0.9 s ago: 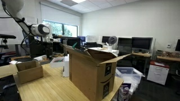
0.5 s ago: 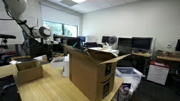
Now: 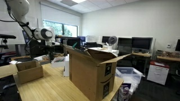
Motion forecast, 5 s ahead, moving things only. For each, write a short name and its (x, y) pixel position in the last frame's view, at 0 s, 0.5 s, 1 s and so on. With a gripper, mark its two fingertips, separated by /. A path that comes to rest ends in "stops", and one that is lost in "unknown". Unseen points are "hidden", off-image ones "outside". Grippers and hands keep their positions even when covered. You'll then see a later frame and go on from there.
white box with hinged lid: (66, 65) (68, 65) (70, 65) (71, 65) stops
gripper: (52, 64)/(52, 63) (55, 63)/(55, 63) (58, 63)/(58, 63) (59, 63)/(59, 62) (62, 62)/(62, 61) (64, 62)/(63, 60) (65, 62)/(64, 60) (67, 62)/(65, 60) (68, 61)/(67, 60) (69, 61)/(67, 60) (67, 61)/(64, 59)

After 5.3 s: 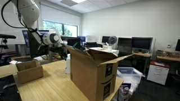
gripper: (66, 60)/(62, 59) (64, 59)/(60, 57) (63, 58)/(59, 57) (63, 56)/(58, 55) (63, 55)/(58, 54) (63, 55)/(57, 54) (64, 55)/(59, 55) (64, 54)/(60, 54) (64, 51)/(59, 51) stops

